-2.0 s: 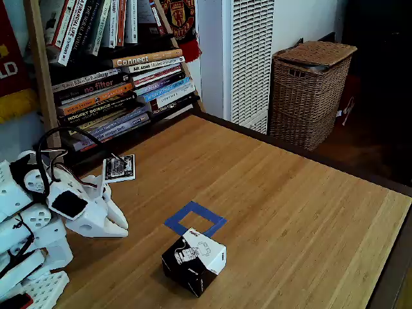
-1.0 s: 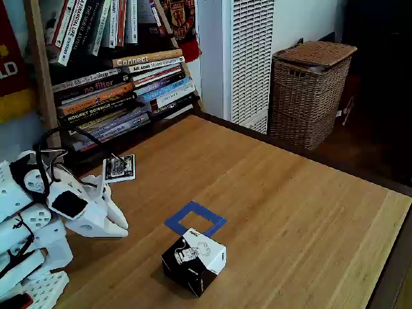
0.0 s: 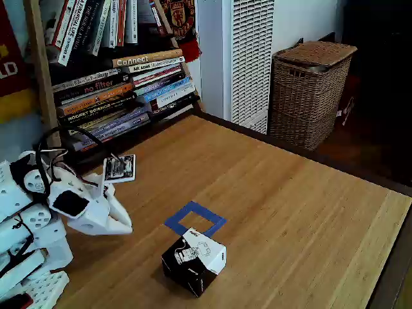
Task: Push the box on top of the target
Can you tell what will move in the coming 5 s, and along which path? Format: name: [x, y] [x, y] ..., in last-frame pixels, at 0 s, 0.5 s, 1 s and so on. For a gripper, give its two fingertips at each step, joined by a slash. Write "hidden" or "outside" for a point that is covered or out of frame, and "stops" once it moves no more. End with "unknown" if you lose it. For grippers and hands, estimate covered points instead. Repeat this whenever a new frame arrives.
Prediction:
gripper: [130, 234]/[130, 234] [136, 228]/[136, 227] [131, 228]/[131, 227] [134, 220]/[134, 220] [136, 244]/[136, 244] [143, 266]/[143, 266] [154, 281]/[154, 281] [166, 288]/[166, 288] [182, 291]/[182, 291] [191, 297]/[191, 297] [189, 295]/[189, 295]

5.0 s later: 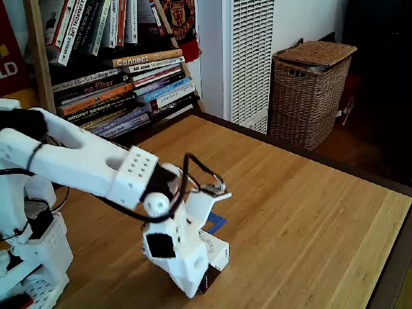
black and white box: [198, 259] [204, 250] [207, 247] [208, 247] [209, 246] [210, 245] [216, 238] [219, 235] [222, 233] stops
gripper: [189, 295]/[189, 295] [188, 278]/[188, 278] [192, 279]/[192, 278] [192, 287]/[192, 286] [194, 273]/[193, 273] [196, 269]/[195, 269] [201, 258]/[201, 258] [207, 256]/[206, 256] [207, 251]/[206, 251] [208, 249]/[207, 249] [194, 256]/[194, 256]

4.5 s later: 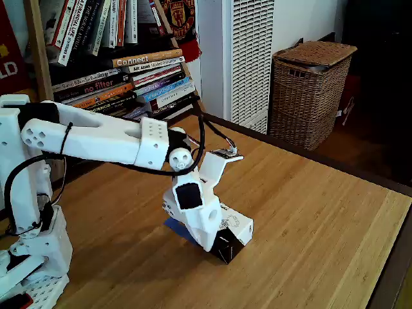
black and white box: [224, 232] [224, 232] [224, 232] [224, 232] [224, 232] [224, 232] [224, 232] [222, 230] [216, 226] [210, 223] [205, 220]
gripper: [207, 249]/[207, 249] [194, 256]/[193, 256] [198, 251]/[198, 251] [238, 240]/[238, 240] [242, 240]/[242, 240] [252, 234]/[252, 234] [254, 255]/[254, 255] [248, 251]/[248, 251] [240, 247]/[240, 246] [235, 244]/[235, 244] [229, 239]/[229, 239]

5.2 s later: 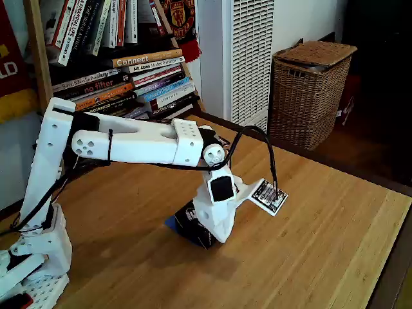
black and white box: [203, 220] [200, 218] [198, 217] stops
gripper: [226, 240]/[226, 240] [225, 237]/[225, 237] [224, 235]/[224, 234] [221, 233]/[222, 233] [220, 233]/[220, 232] [233, 230]/[233, 230] [213, 214]/[213, 214] [176, 201]/[176, 200] [144, 195]/[144, 195] [130, 188]/[130, 188] [134, 183]/[134, 182]

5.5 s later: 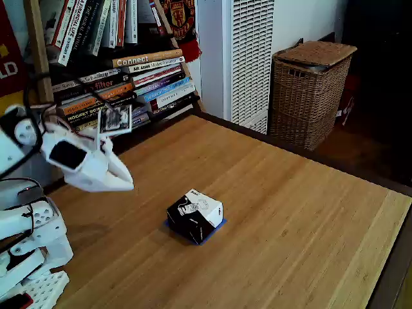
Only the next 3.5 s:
gripper: [134, 189]/[134, 189] [135, 204]/[135, 203] [134, 213]/[134, 213] [132, 226]/[132, 226] [132, 229]/[132, 229] [127, 236]/[127, 235] stops

